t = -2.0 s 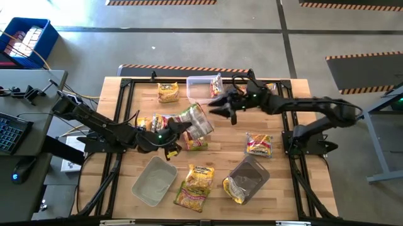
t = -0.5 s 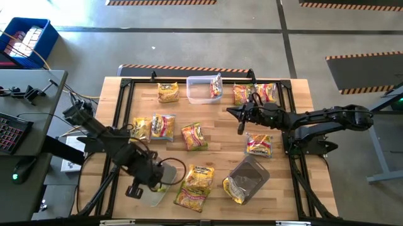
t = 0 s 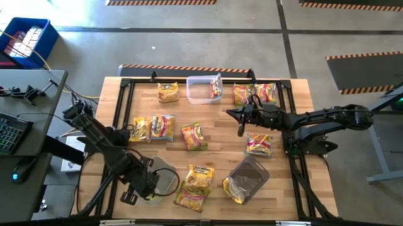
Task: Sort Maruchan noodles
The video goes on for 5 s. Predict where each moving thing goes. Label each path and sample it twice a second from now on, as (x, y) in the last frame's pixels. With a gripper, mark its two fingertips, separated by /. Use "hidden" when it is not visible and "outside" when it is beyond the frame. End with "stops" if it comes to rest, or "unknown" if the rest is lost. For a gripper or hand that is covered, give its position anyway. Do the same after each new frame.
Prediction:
green and pink noodle packet: (149, 190) (148, 192) (147, 193) (146, 194) (145, 194) (145, 195) (143, 196) stops
robot's left gripper: (143, 186)/(143, 186) (142, 188)/(142, 188) (142, 189)/(142, 189) (143, 190)/(143, 190) (144, 191)/(143, 193) (145, 191)/(144, 193) (138, 197)/(137, 198) (144, 193)/(143, 194) (160, 184)/(160, 184) (160, 149)/(160, 150) (156, 137)/(157, 145)

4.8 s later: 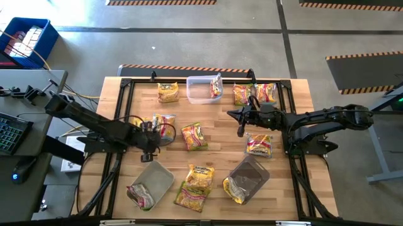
blue-edged noodle packet: (163, 127) (168, 128) (173, 129) (180, 129) (190, 126) (194, 124) (194, 125) (193, 128) (194, 127) (196, 125) (199, 124)
robot's left gripper: (156, 140)/(157, 146) (157, 130)/(158, 139) (160, 131)/(160, 131) (178, 127)/(178, 127) (189, 123)/(189, 123) (192, 123)/(192, 123) (194, 120)/(194, 120) (197, 121)/(197, 121) (198, 119)/(198, 119) (183, 115)/(181, 120) (187, 127)/(185, 135)
robot's right gripper: (227, 113)/(227, 113) (227, 113)/(227, 113) (227, 114)/(227, 114) (224, 122)/(225, 115) (206, 125)/(208, 115) (199, 128)/(198, 118) (200, 127)/(199, 116) (202, 132)/(199, 122) (200, 129)/(199, 125) (212, 124)/(211, 119) (211, 126)/(209, 121)

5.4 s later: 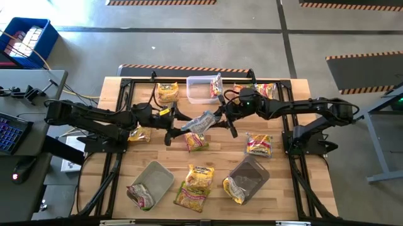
blue-edged noodle packet: (201, 122) (201, 121) (200, 113) (197, 99) (200, 96) (205, 95) (210, 94) (207, 89) (208, 85) (211, 85) (211, 86)
robot's left gripper: (193, 121)/(192, 131) (195, 125)/(194, 130) (196, 121)/(196, 121) (191, 103)/(192, 103) (203, 102)/(203, 102) (209, 104)/(209, 104) (209, 105)/(209, 105) (209, 105)/(211, 108) (197, 109)/(199, 112) (188, 111)/(189, 112) (188, 112)/(188, 112)
robot's right gripper: (209, 126)/(207, 121) (208, 123)/(206, 117) (209, 106)/(212, 97) (210, 93)/(216, 88) (207, 97)/(213, 97) (207, 98)/(212, 100) (208, 99)/(213, 100) (210, 94)/(210, 94) (214, 78)/(214, 78) (210, 82)/(210, 82) (211, 82)/(211, 82)

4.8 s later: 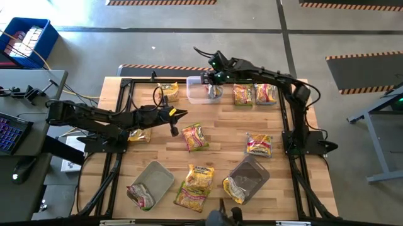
blue-edged noodle packet: (211, 86) (212, 87) (208, 86) (203, 86) (203, 86) (202, 86) (202, 87) (202, 86) (204, 85) (202, 86) (199, 89)
robot's left gripper: (188, 112)/(188, 112) (188, 112)/(188, 112) (188, 112)/(188, 112) (188, 111)/(188, 112) (179, 107)/(179, 108) (170, 105)/(170, 106) (170, 106)/(171, 107) (171, 106)/(171, 107) (171, 107)/(171, 108) (171, 108)/(171, 109) (171, 111)/(171, 111)
robot's right gripper: (210, 83)/(210, 83) (215, 83)/(215, 83) (211, 82)/(214, 82) (203, 81)/(207, 79) (204, 83)/(212, 78) (202, 87)/(209, 82) (202, 90)/(206, 87) (202, 88)/(202, 88) (208, 81)/(208, 81) (210, 83)/(210, 83) (207, 94)/(208, 94)

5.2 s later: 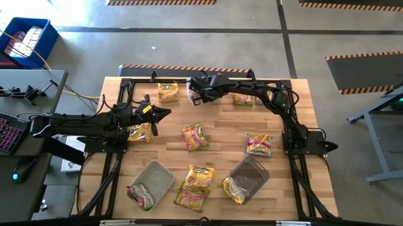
blue-edged noodle packet: (198, 90) (200, 91) (200, 91) (200, 90) (203, 89) (206, 88) (209, 87) stops
robot's right gripper: (207, 98)/(210, 97) (199, 95)/(203, 86) (201, 99)/(203, 91) (201, 95)/(201, 94) (204, 80)/(204, 80) (212, 79)/(212, 79) (211, 83)/(211, 83) (208, 86)/(212, 86) (211, 82)/(216, 81) (212, 71)/(214, 69) (200, 77)/(200, 77)

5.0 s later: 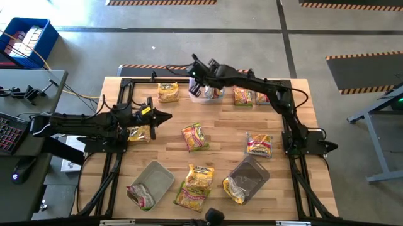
green and pink noodle packet: (243, 94) (243, 94) (243, 94) (243, 94) (242, 93) (238, 98) (239, 104) (238, 104) (235, 104) (233, 104) (230, 107)
robot's left gripper: (172, 116)/(172, 116) (172, 117)/(172, 118) (173, 113)/(174, 114) (173, 107)/(173, 108) stops
robot's right gripper: (200, 77)/(200, 77) (208, 93)/(208, 93) (235, 105)/(235, 105) (246, 100)/(252, 100) (244, 99)/(251, 100) (244, 103)/(246, 102) (249, 109)/(249, 109) (244, 101)/(250, 99) (236, 105)/(243, 103) (237, 104)/(238, 104) (237, 105)/(237, 105)

